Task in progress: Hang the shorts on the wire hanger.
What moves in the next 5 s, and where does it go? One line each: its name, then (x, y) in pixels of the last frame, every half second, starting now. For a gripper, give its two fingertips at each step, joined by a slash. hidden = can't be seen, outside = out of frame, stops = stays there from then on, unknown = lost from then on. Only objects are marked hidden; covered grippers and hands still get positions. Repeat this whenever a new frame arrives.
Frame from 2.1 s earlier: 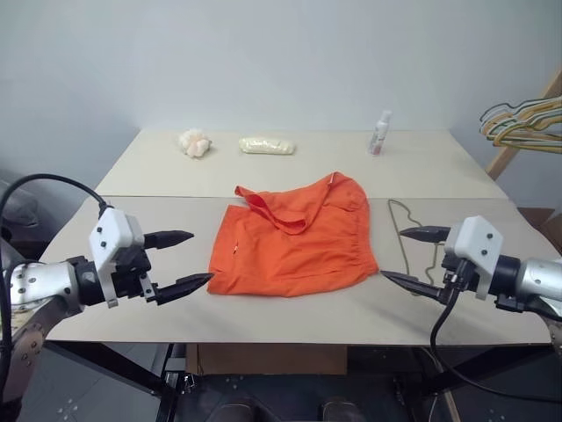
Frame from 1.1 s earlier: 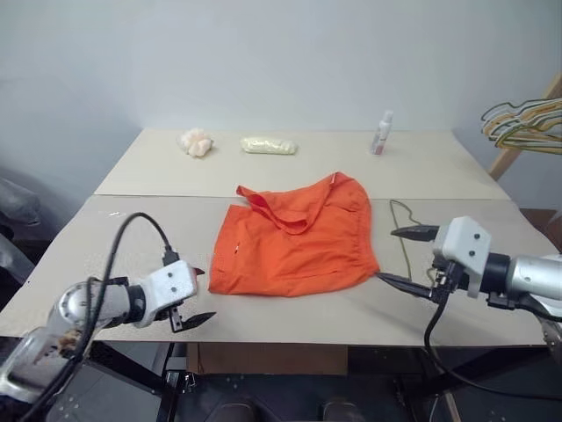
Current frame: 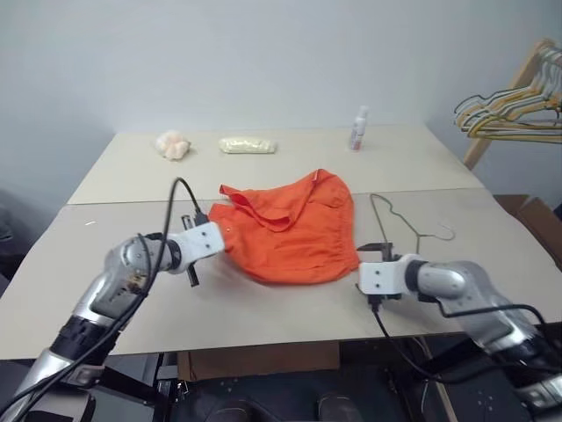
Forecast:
orange shorts: (290, 229) (281, 224) (275, 210) (275, 165) (284, 87) (264, 223) (264, 247) (264, 270) (267, 277) (266, 277) (258, 279)
olive green wire hanger: (403, 238) (396, 238) (394, 237) (392, 236) (377, 230) (360, 229) (372, 232) (384, 236) (392, 235) (400, 230) (366, 212)
left gripper: (228, 233)/(230, 237) (218, 230)/(220, 235) (218, 200)/(220, 204) (223, 154)/(225, 158) outside (221, 263)/(218, 273) (212, 286)/(208, 312) (204, 309)/(198, 352) (236, 245)/(243, 295) (249, 240)/(256, 287) (256, 223)/(267, 264)
right gripper: (356, 249)/(356, 285) (340, 252)/(342, 268) (338, 212)/(339, 217) (345, 121)/(346, 126) (365, 46)/(367, 50) (335, 239)/(334, 245) (345, 256)/(344, 275) (356, 273)/(354, 304) (410, 241)/(394, 265) (402, 258)/(399, 267) (390, 231)/(388, 239)

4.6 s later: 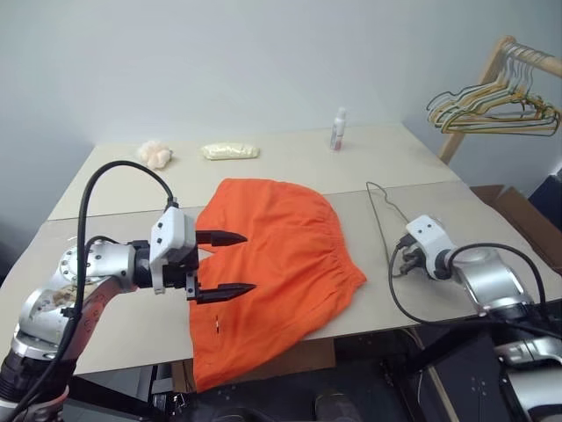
orange shorts: (266, 277) (256, 280) (245, 282) (240, 284) (240, 284) (251, 281) (257, 279) (258, 278) (259, 277) (264, 276) (268, 276)
olive green wire hanger: (398, 229) (358, 208) (318, 187) (317, 188) (317, 190) (314, 199) (311, 205) (317, 213) (349, 231) (371, 243) (390, 254)
left gripper: (249, 239)/(256, 286) (258, 219)/(269, 258) (267, 200)/(282, 231) (269, 213)/(276, 229) (270, 225)/(271, 229) (265, 230)/(266, 234) (260, 233)/(261, 238) (255, 229)/(256, 240) (240, 200)/(245, 236) (250, 215)/(256, 255) (258, 229)/(264, 272)
right gripper: (402, 257)/(400, 267) (387, 224)/(385, 232) (371, 192)/(371, 196) (370, 189)/(370, 194) (369, 187)/(367, 200) (363, 196)/(361, 224) (356, 214)/(355, 239) (357, 245)/(355, 251) (381, 281)/(379, 286) (393, 294)/(392, 297) (405, 306)/(404, 310)

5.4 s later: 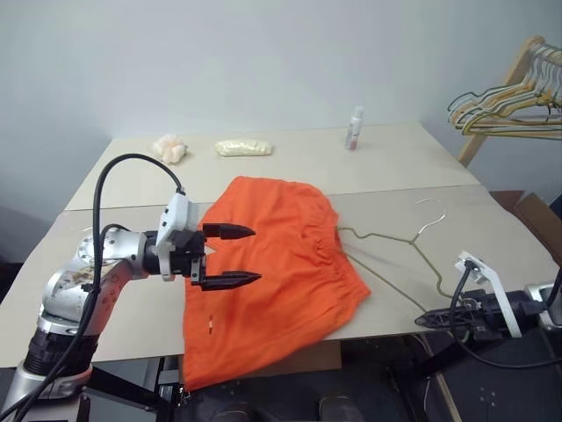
orange shorts: (268, 280) (259, 283) (260, 282) (261, 277) (259, 268) (245, 278) (232, 287) (226, 287) (223, 289) (224, 292) (223, 295)
olive green wire hanger: (392, 258) (373, 261) (351, 248) (340, 224) (330, 193) (300, 207) (276, 218) (273, 219) (274, 216) (277, 203) (274, 190)
left gripper: (256, 233)/(262, 276) (254, 237)/(260, 280) (254, 235)/(259, 279) (253, 236)/(258, 280) (249, 233)/(253, 278) (240, 212)/(237, 256) (233, 199)/(225, 241) (228, 217)/(228, 246) (228, 233)/(230, 237) (230, 231)/(232, 236) (229, 227)/(231, 232)
right gripper: (415, 319)/(414, 323) (396, 316)/(395, 320) (368, 295)/(367, 299) (356, 274)/(355, 277) (349, 246)/(349, 250) (338, 243)/(338, 248) (330, 241)/(329, 247) (329, 243)/(328, 248) (347, 228)/(339, 243) (377, 233)/(358, 258) (354, 273)/(339, 288)

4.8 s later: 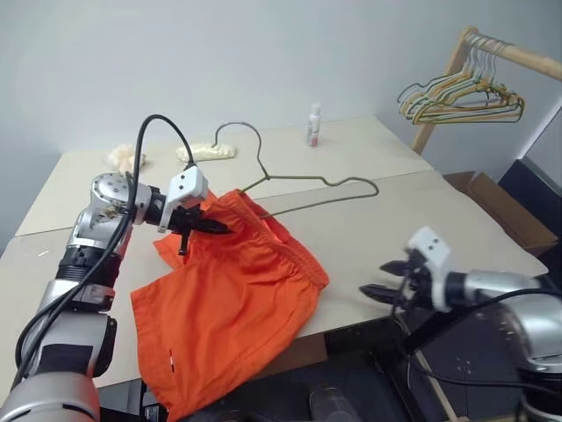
orange shorts: (223, 295) (223, 295) (239, 295) (264, 295) (276, 294) (278, 291) (272, 292) stops
olive green wire hanger: (274, 190) (274, 190) (272, 201) (269, 219) (265, 234) (265, 239) (265, 245) (270, 239) (271, 236) (276, 236) (282, 234)
left gripper: (229, 228)/(232, 232) (228, 227)/(230, 231) (224, 233)/(227, 237) (218, 244)/(221, 247) (212, 251)/(215, 255) (212, 255)/(214, 258) (210, 254)/(212, 258) (218, 247)/(220, 251) (220, 245)/(223, 248) (221, 224)/(225, 241) (209, 220)/(210, 250)
right gripper: (379, 267)/(358, 288) (315, 281)/(309, 288) (321, 273)/(319, 277) (346, 260)/(346, 264) (359, 255)/(360, 259) (363, 252)/(364, 257) (348, 247)/(342, 263) (346, 224)/(335, 254) (289, 223)/(284, 235) (282, 228)/(280, 233) (290, 227)/(288, 232)

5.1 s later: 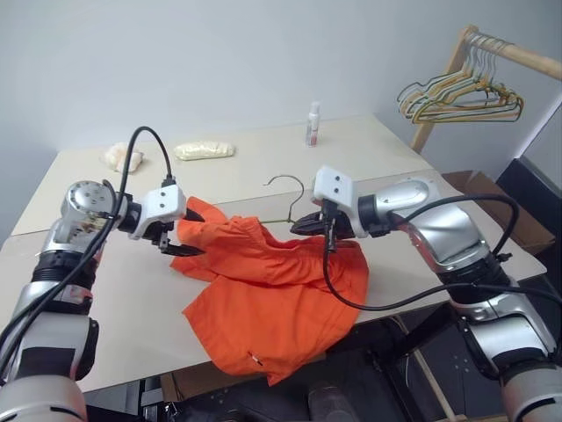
orange shorts: (274, 288) (273, 288) (272, 287) (269, 287) (276, 286) (288, 284) (296, 281) (294, 278) (292, 277) (287, 279) (281, 281)
olive green wire hanger: (283, 233) (286, 238) (289, 244) (288, 246) (298, 245) (303, 231) (305, 221) (301, 215) (297, 215) (283, 216) (283, 224)
left gripper: (205, 221)/(205, 252) (203, 223)/(203, 239) (196, 218)/(197, 227) (189, 210)/(191, 218) (189, 218)/(191, 225) (192, 219)/(194, 246) (235, 195)/(233, 234) (246, 214)/(243, 245) (250, 228)/(253, 232) (238, 233)/(241, 237) (237, 234)/(240, 238)
right gripper: (292, 227)/(290, 231) (296, 231)/(295, 235) (302, 236)/(301, 241) (301, 239)/(299, 243) (312, 238)/(310, 243) (315, 225)/(313, 230) (312, 214)/(311, 218) (308, 209)/(306, 213) (304, 209)/(302, 215) (369, 174)/(355, 212) (348, 229)/(337, 263)

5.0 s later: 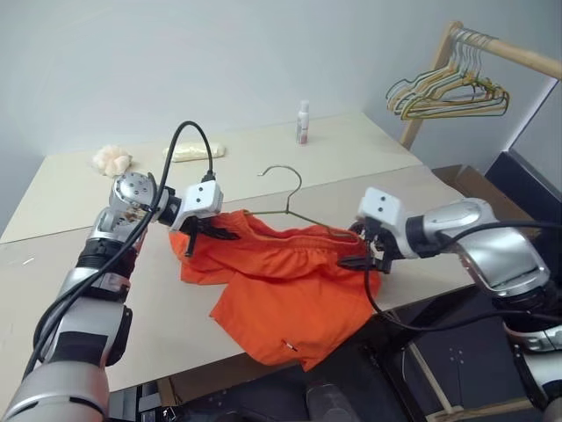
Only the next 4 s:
orange shorts: (281, 281) (281, 280) (310, 268) (380, 244) (455, 222) (478, 234) (484, 249) (481, 248) (482, 265)
olive green wire hanger: (283, 224) (283, 222) (328, 206) (437, 184) (551, 168) hidden hidden hidden hidden
left gripper: (237, 234)/(240, 238) (236, 233)/(238, 237) (247, 212)/(252, 220) (268, 162)/(282, 182) (285, 124)/(306, 154) (288, 126)/(308, 158) (289, 128)/(308, 161) (289, 133)/(308, 165) (245, 185)/(263, 219)
right gripper: (348, 229)/(337, 263) (337, 244)/(332, 257) (364, 241)/(360, 248) (437, 219)/(431, 229) (511, 200)/(503, 209) (543, 198)/(541, 203) (553, 196)/(551, 200) outside (364, 167)/(339, 195)

